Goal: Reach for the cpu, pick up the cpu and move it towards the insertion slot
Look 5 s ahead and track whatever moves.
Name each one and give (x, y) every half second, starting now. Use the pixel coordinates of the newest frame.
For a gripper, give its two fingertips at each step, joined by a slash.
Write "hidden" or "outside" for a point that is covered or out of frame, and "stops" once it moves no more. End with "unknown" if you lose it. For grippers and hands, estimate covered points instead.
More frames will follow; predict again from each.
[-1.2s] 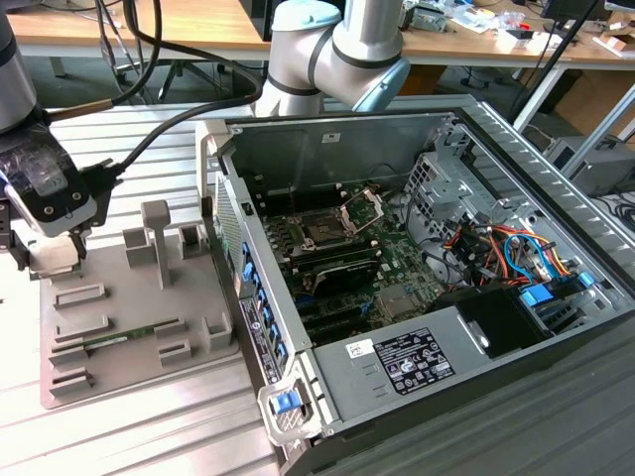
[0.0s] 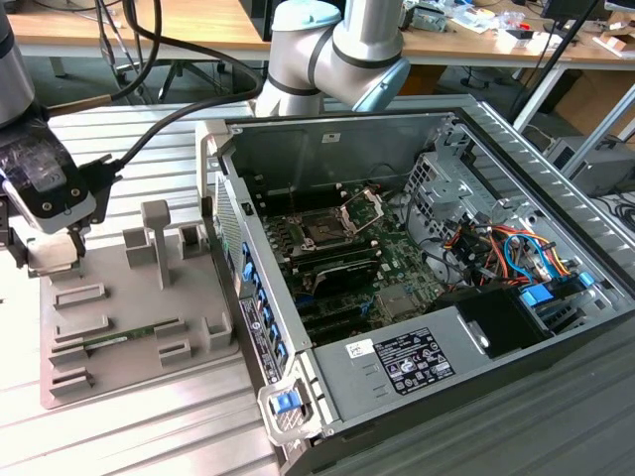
silver square cpu: (52, 254) (52, 253) (51, 252) (51, 251) (50, 249) (49, 247) (48, 245) (47, 244) stops
gripper: (76, 245)/(27, 255) (76, 244)/(26, 254) (76, 243)/(25, 253) (75, 242)/(25, 252) (75, 240)/(24, 251) (74, 238)/(23, 249) (73, 236)/(22, 247) (72, 235)/(21, 245) stops

